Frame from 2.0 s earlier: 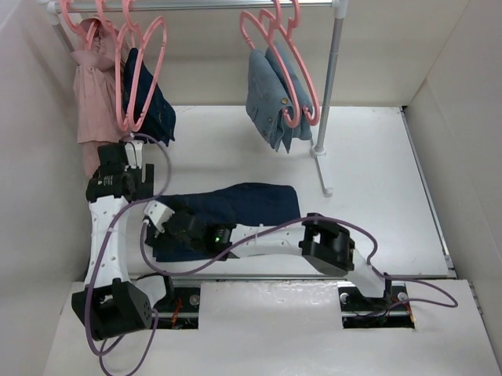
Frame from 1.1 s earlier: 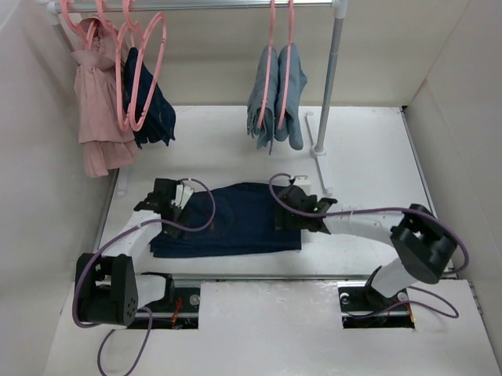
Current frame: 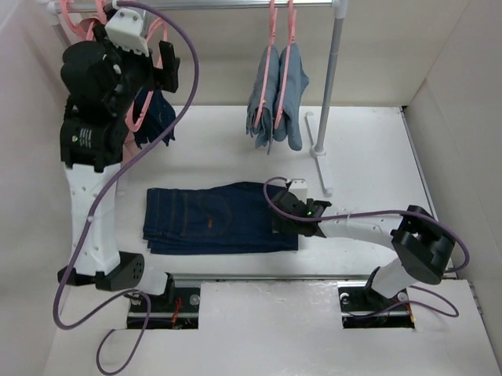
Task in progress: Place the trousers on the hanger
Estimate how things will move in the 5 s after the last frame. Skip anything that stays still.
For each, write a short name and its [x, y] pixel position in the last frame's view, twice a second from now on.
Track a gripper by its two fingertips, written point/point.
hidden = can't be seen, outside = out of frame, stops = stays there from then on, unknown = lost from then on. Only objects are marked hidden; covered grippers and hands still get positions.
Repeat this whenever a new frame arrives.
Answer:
pink plastic hanger: [145, 69] [146, 68] [149, 64] [151, 60] [164, 97] [190, 158] [199, 165] [202, 171] [218, 190] [231, 198] [239, 196]
robot's left gripper: [140, 46]/[178, 57] [126, 50]/[164, 54] [137, 65]/[154, 67] [146, 66]/[149, 67] [140, 58]/[144, 58] [177, 157]/[179, 157] [183, 175]/[185, 176] [188, 187]/[196, 188] [179, 177]/[192, 178] [178, 185]/[203, 183] [181, 178]/[206, 180]
robot's right gripper: [277, 225]/[300, 224] [276, 228]/[298, 227] [278, 229]/[300, 228] [278, 229]/[300, 228] [276, 229]/[301, 228] [257, 213]/[285, 209] [209, 177]/[232, 183] [199, 178]/[202, 179] [226, 209]/[229, 209] [237, 204]/[239, 204] [243, 204]/[246, 205]

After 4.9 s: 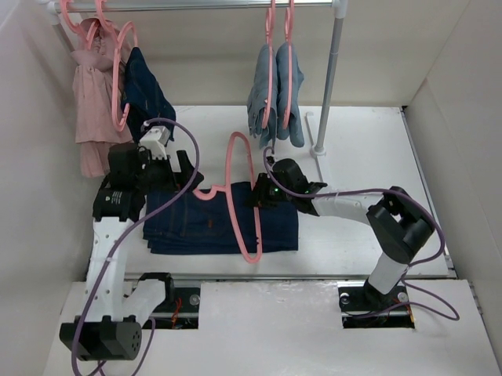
dark blue denim trousers: [223, 220] [223, 220] [223, 220] [223, 220] [221, 221] [202, 223] [198, 223] [197, 221] [197, 221] [205, 221] [212, 222]
pink plastic hanger: [239, 196] [238, 197] [224, 211] [227, 218] [226, 218] [222, 216] [220, 214] [220, 211] [222, 206] [234, 201] [240, 199]
robot's left gripper: [177, 174]/[203, 176] [198, 186]/[201, 186] [198, 192]/[200, 191] [197, 199]/[199, 198] [197, 199]/[199, 198] [196, 194]/[198, 193] [198, 190]/[200, 190] [203, 188]/[205, 188] [205, 184]/[207, 184] [192, 178]/[208, 178] [201, 189]/[214, 185]
robot's right gripper: [243, 204]/[246, 205] [243, 205]/[245, 205] [243, 204]/[263, 208] [281, 228]/[305, 233] [281, 222]/[281, 222] [224, 225]/[224, 225] [206, 228]/[215, 224] [220, 220]/[234, 214] [206, 220]/[222, 214] [223, 211]/[225, 212] [230, 214]/[232, 215]

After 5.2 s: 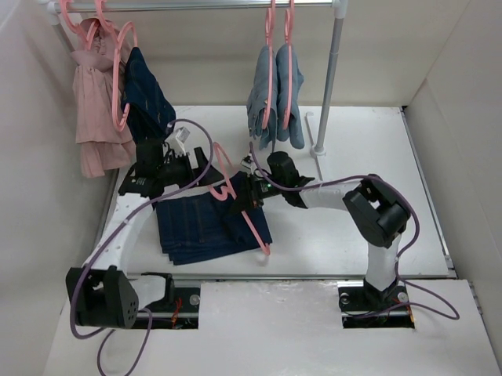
dark blue denim trousers: [213, 222] [214, 222] [215, 221] [214, 221] [215, 215] [220, 207] [231, 207] [253, 199] [266, 198] [273, 194] [260, 188]
pink plastic hanger: [238, 198] [240, 198] [242, 195] [242, 195] [247, 197] [261, 201] [277, 199] [294, 186] [303, 184] [295, 180] [266, 174]
robot's left gripper: [205, 178]/[223, 176] [186, 169]/[204, 164] [208, 215]/[227, 211] [225, 215]/[231, 215] [232, 192]/[233, 192] [224, 187]/[225, 188] [208, 190]/[210, 190] [224, 199]/[225, 200] [232, 211]/[233, 211] [229, 207]/[245, 216] [239, 176]/[245, 211]
robot's right gripper: [229, 212]/[230, 212] [231, 213]/[233, 213] [233, 208]/[234, 208] [231, 208]/[232, 209] [247, 210]/[247, 211] [255, 204]/[256, 205] [273, 197]/[273, 198] [287, 186]/[288, 187] [307, 180]/[309, 180] [299, 176]/[300, 176] [260, 171]/[261, 171]

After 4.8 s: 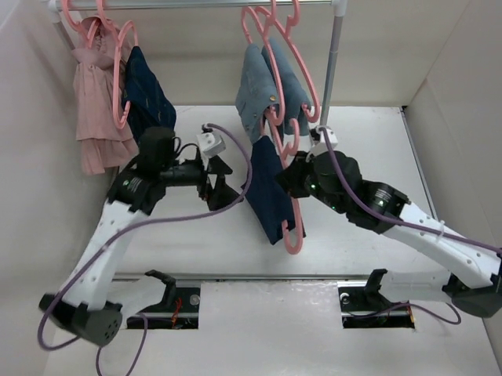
dark blue denim trousers: [273, 190] [238, 185] [228, 171] [222, 165] [212, 175] [206, 172] [223, 134] [217, 103] [224, 104] [224, 97] [227, 108]
pink plastic hanger: [283, 177] [238, 168] [227, 158] [222, 153] [207, 153] [207, 140] [219, 94] [219, 61] [222, 60] stops
robot's left gripper: [234, 171]/[244, 199] [241, 185]/[249, 210] [235, 190]/[247, 205] [232, 204]/[235, 207] [214, 209]/[218, 211] [220, 187]/[223, 188] [232, 124]/[234, 123] [234, 89]/[235, 88] [236, 96]/[238, 93] [211, 108]/[226, 107] [166, 120]/[198, 127]
robot's right gripper: [276, 175]/[278, 175] [228, 164]/[230, 164] [219, 156]/[221, 156] [216, 160]/[218, 160] [201, 165]/[222, 165] [232, 171]/[254, 167] [245, 177]/[267, 173] [247, 176]/[269, 171] [248, 177]/[270, 171] [251, 177]/[273, 171] [251, 190]/[277, 182]

